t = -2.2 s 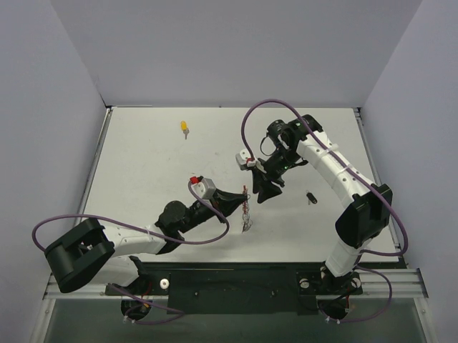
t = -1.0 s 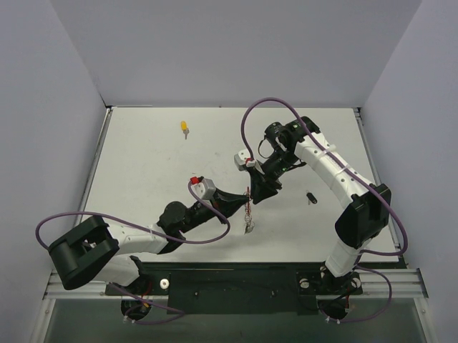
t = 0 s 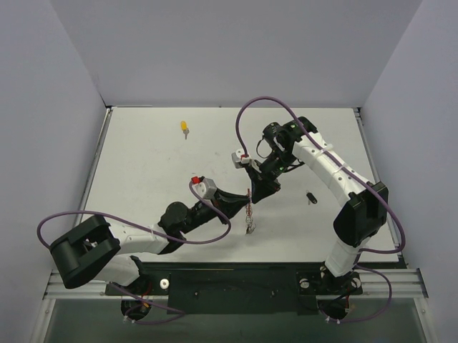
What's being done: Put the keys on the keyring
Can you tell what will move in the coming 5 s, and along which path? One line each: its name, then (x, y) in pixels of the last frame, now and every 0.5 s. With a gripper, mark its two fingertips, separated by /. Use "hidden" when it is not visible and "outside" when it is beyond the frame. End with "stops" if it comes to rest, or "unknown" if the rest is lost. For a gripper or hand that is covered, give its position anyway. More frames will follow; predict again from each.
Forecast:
red keyring holder with metal rings: (249, 213) (250, 213) (250, 213) (250, 214) (248, 212) (243, 219) (240, 226) (240, 228) (240, 226) (240, 226) (235, 217)
key with blue tag: (251, 199) (251, 199) (252, 199) (253, 199) (250, 199) (245, 207) (242, 214) (242, 216) (241, 216) (241, 214) (235, 203)
robot's left gripper: (248, 197)/(249, 198) (247, 196)/(249, 198) (249, 196)/(250, 199) (251, 199)/(251, 199) (249, 198)/(249, 198) (243, 207)/(243, 207) (241, 216)/(241, 216) (241, 217)/(241, 217) (240, 217)/(240, 217) (239, 215)/(239, 215) (234, 200)/(234, 200)
robot's right gripper: (253, 203)/(252, 201) (254, 203)/(253, 201) (254, 203)/(253, 202) (255, 203)/(254, 202) (257, 208)/(252, 197) (270, 200)/(266, 188) (279, 199)/(275, 187) (281, 200)/(277, 188) (281, 200)/(278, 188) (282, 201)/(278, 189) (287, 196)/(288, 185)

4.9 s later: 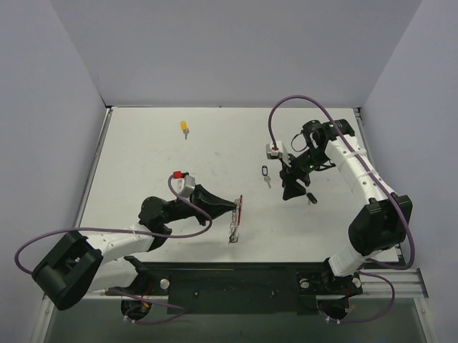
red keyring holder with metal rings: (236, 219) (226, 199) (219, 202) stops
key with blue tag: (237, 205) (225, 188) (219, 190) stops
robot's left gripper: (235, 205)/(235, 205) (225, 183)/(225, 183) (219, 188)/(219, 188) stops
robot's right gripper: (284, 199)/(283, 187) (313, 178)/(325, 175) (305, 182)/(314, 176) (307, 189)/(313, 185) (308, 192)/(312, 189) stops

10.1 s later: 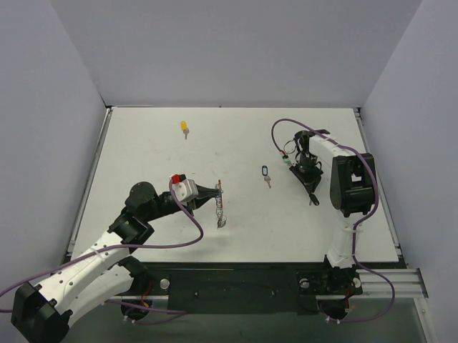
red keyring holder with metal rings: (220, 205) (220, 205) (220, 205) (220, 205) (222, 201) (225, 194) (232, 202) (236, 213) stops
key with solid black tag: (313, 199) (313, 198) (310, 194) (308, 189) (303, 184) (297, 176) (275, 189) (265, 201) hidden hidden hidden
key with blue tag: (219, 193) (219, 193) (219, 193) (219, 193) (219, 190) (220, 185) (228, 193) (234, 205) stops
robot's left gripper: (219, 191)/(219, 191) (219, 191)/(219, 191) (219, 191)/(219, 191) (219, 191)/(219, 191) (218, 189)/(218, 189) (222, 180)/(222, 180) (227, 181)/(227, 181) (238, 205)/(238, 205) (239, 207)/(239, 207) (237, 202)/(237, 202) (236, 199)/(236, 199)
robot's right gripper: (311, 194)/(313, 192) (311, 194)/(313, 193) (312, 194)/(313, 193) (312, 190)/(313, 189) (305, 178)/(306, 177) (302, 163)/(302, 161) (274, 194)/(273, 191) (259, 202)/(258, 199) (257, 200)/(256, 197) (253, 201)/(252, 198) (249, 201)/(248, 198)

